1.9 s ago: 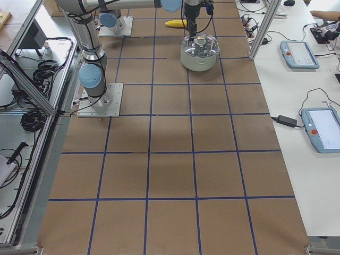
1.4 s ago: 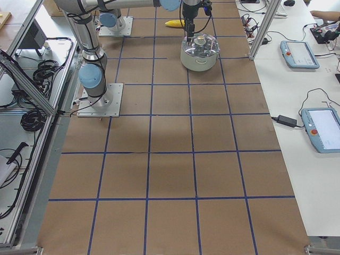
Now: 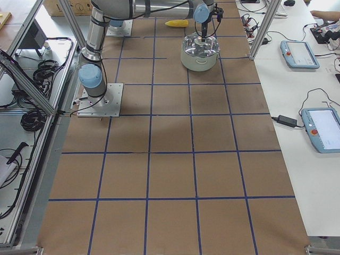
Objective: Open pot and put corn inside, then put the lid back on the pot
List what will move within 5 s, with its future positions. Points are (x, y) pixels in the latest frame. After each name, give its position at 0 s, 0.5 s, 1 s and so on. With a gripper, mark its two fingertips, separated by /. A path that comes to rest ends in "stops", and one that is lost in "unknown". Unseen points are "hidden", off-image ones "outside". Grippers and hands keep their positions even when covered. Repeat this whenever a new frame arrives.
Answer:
glass pot lid: (200, 45) (200, 45) (200, 45) (200, 44) (201, 44) (207, 50) (213, 57) (214, 67) stops
yellow corn cob: (176, 23) (176, 23) (176, 23) (177, 23) (177, 22) (180, 13) (182, 5) hidden hidden hidden hidden
right gripper: (203, 41)/(203, 37) (203, 42)/(202, 38) (202, 42)/(202, 39) (201, 42)/(201, 39) (203, 41)/(203, 38) (210, 49)/(210, 45) (217, 56)/(216, 52) (218, 65)/(218, 61) stops
left gripper: (182, 16)/(182, 13) (182, 20)/(182, 16) (182, 23)/(182, 19) (182, 25)/(182, 22) (183, 23)/(183, 19) (186, 14)/(186, 11) (189, 6)/(189, 3) (201, 27)/(201, 24) (203, 32)/(203, 29) (204, 34)/(204, 31) (204, 36)/(204, 33)

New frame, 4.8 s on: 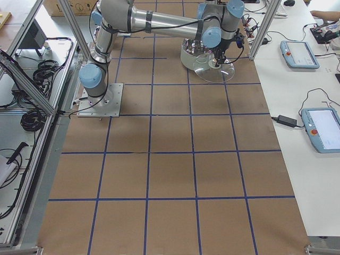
glass pot lid: (214, 68) (214, 68) (214, 67) (214, 64) (212, 59) (208, 50) (204, 42) (203, 42) (202, 43) stops
yellow corn cob: hidden hidden (199, 39) (201, 48) (201, 52) stops
right gripper: (218, 66)/(217, 62) (218, 66)/(217, 62) (217, 66)/(217, 61) (217, 62)/(217, 58) (215, 56)/(215, 52) (211, 48)/(210, 44) (206, 39)/(206, 36) (204, 40)/(204, 37) (203, 41)/(203, 38) stops

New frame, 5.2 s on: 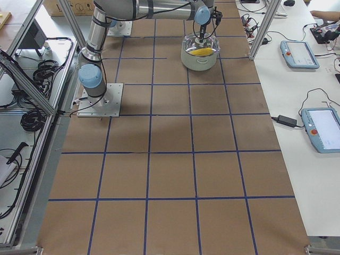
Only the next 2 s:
right gripper: (201, 43)/(201, 39) (202, 43)/(202, 38) (199, 44)/(198, 39) (194, 45)/(194, 40) (192, 46)/(191, 41)

